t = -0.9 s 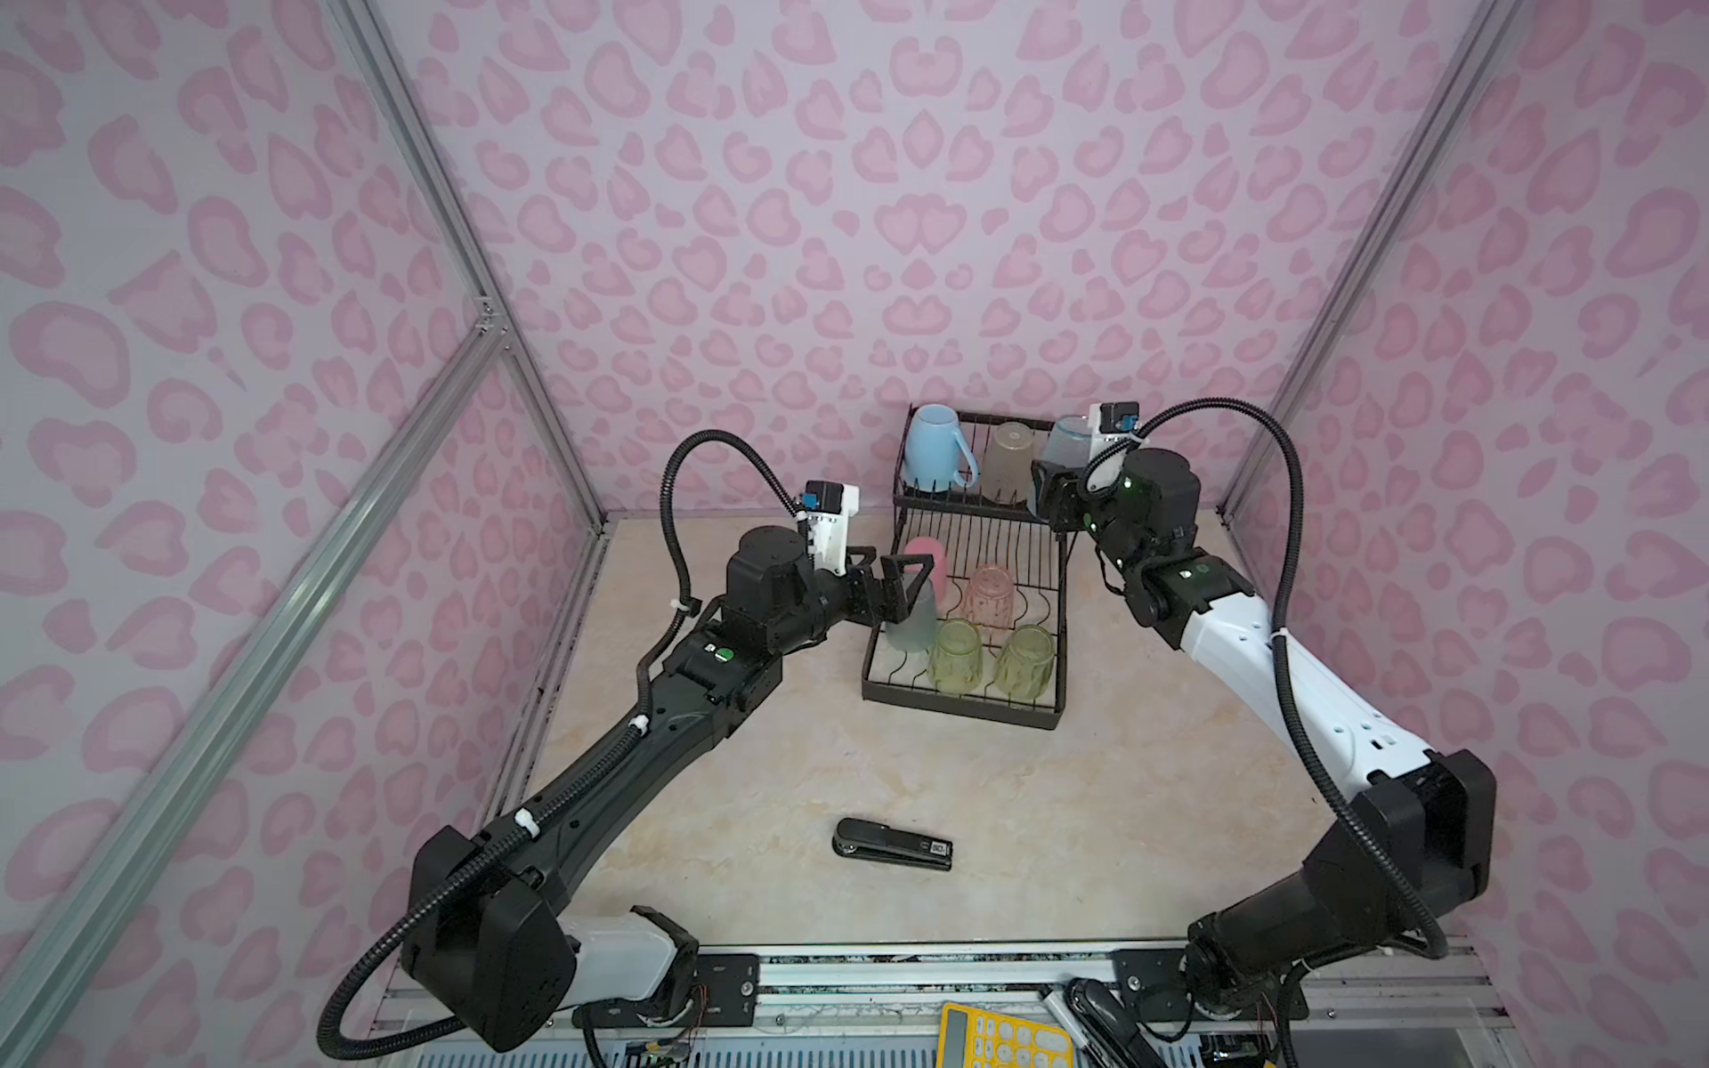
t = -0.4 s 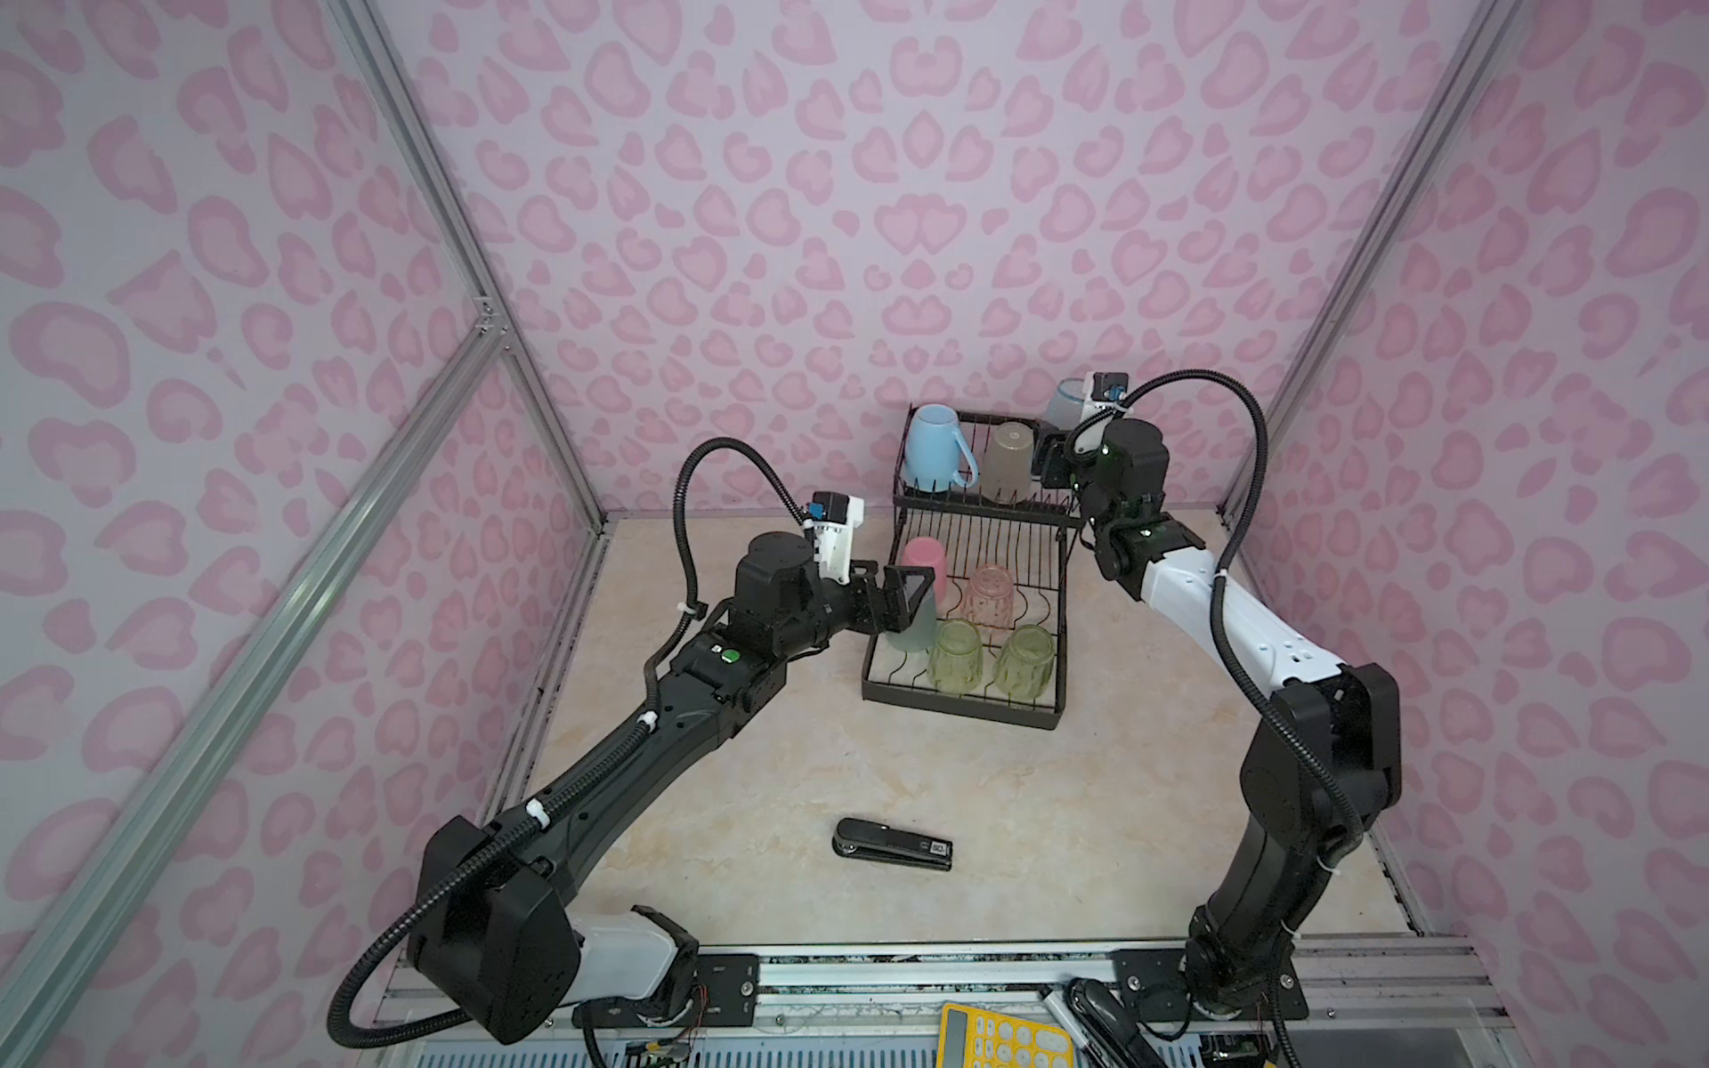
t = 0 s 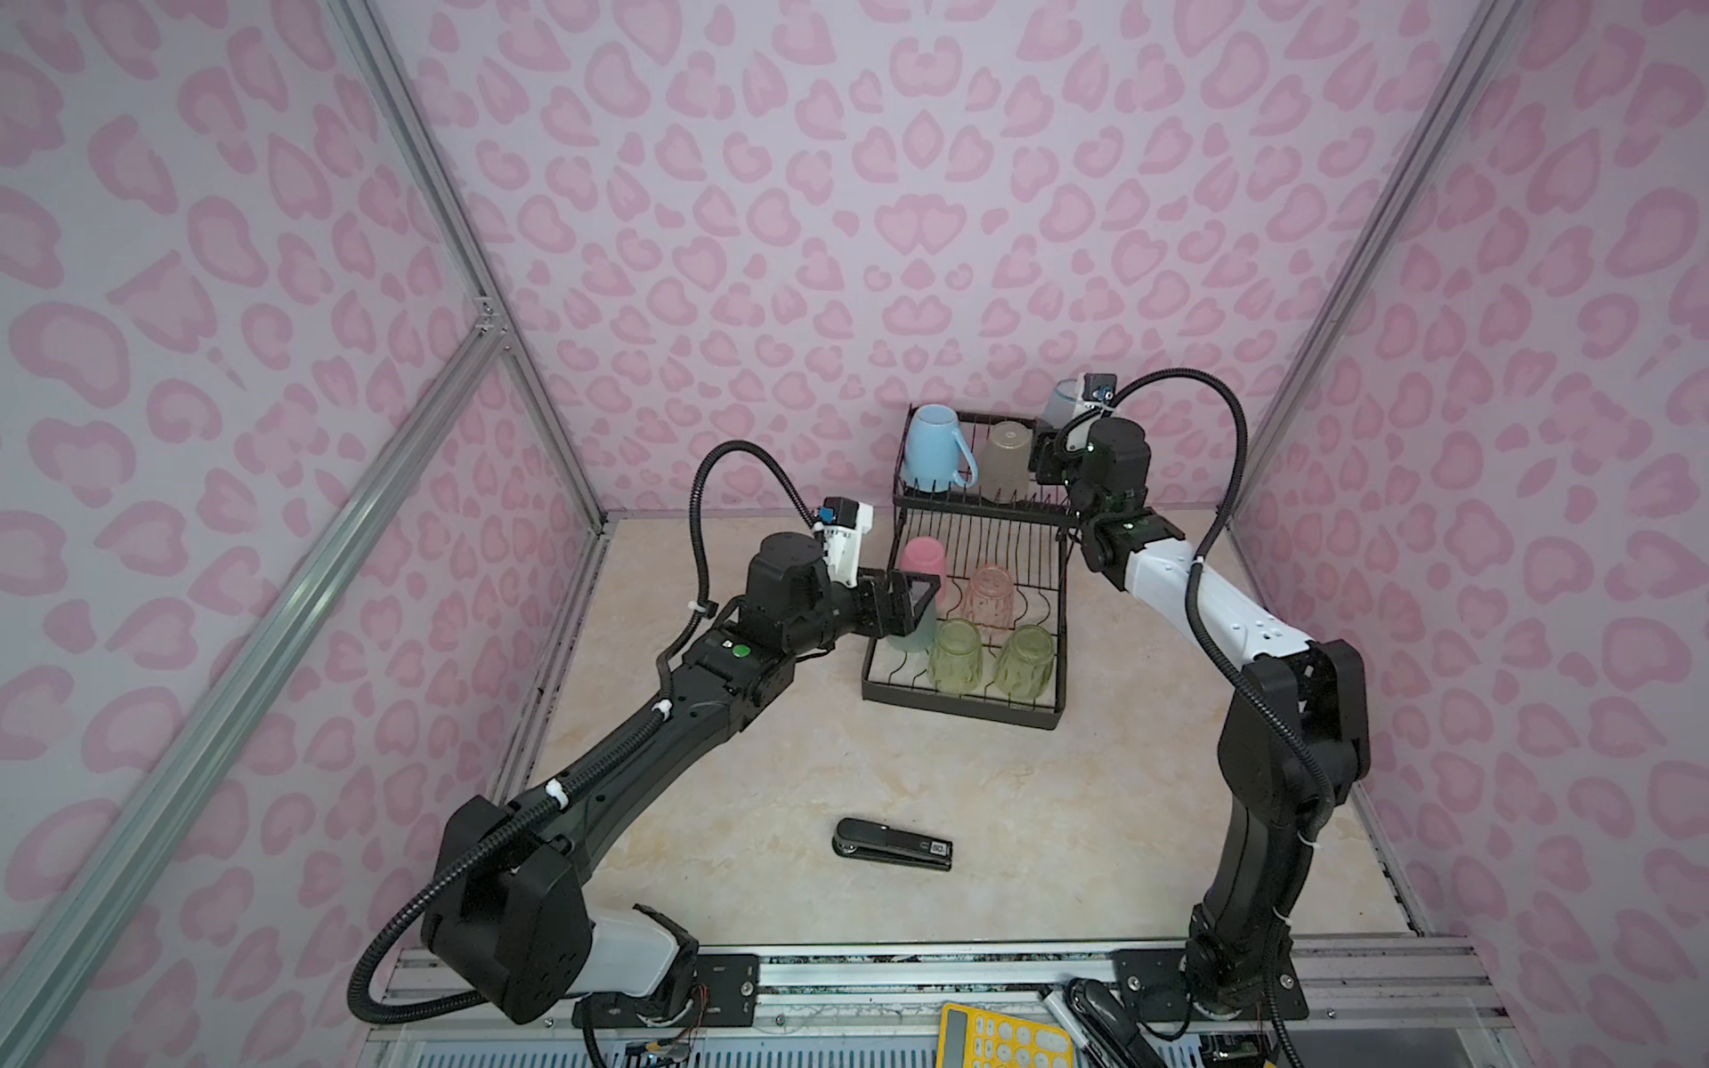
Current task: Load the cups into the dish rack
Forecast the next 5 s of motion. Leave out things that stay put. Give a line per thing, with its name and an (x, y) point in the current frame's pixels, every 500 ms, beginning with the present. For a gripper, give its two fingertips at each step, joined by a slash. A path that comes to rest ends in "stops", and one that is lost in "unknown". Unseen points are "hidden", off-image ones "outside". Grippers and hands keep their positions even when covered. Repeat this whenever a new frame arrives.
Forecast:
translucent gray-blue cup: (1063, 422) (1060, 427) (1049, 430) (1044, 435) (1044, 435) (1047, 435) (1049, 433) (1051, 433) (1054, 444) (1054, 463) (1058, 465)

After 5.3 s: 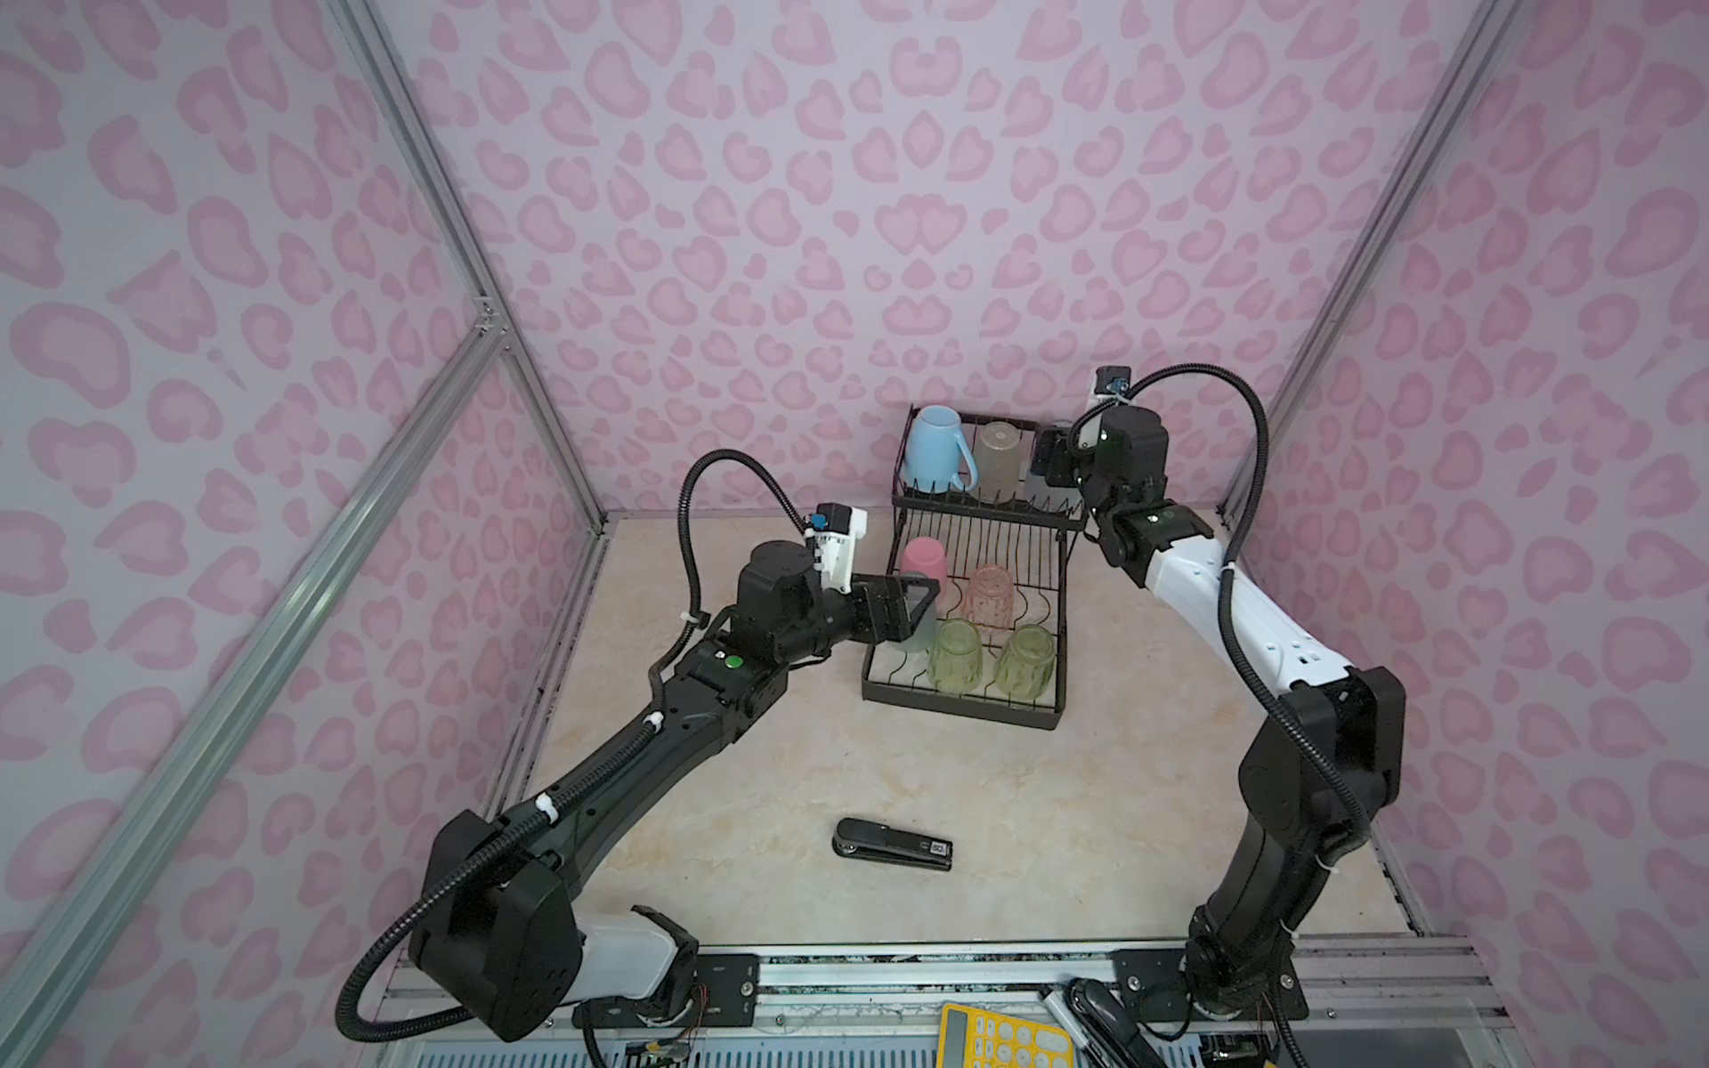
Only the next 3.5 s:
robot's left gripper: (887, 581)/(937, 586) (818, 558)/(884, 558) (644, 624)/(712, 596) (613, 684)/(677, 655) (634, 681)/(698, 663) (635, 666)/(701, 649) stops
robot's right gripper: (1041, 425)/(1103, 428) (1129, 458)/(1203, 464) (1199, 596)/(1274, 617) (1190, 630)/(1261, 653) (1189, 632)/(1260, 652) (1188, 640)/(1259, 659) (1131, 676)/(1199, 685) (1135, 643)/(1205, 653)

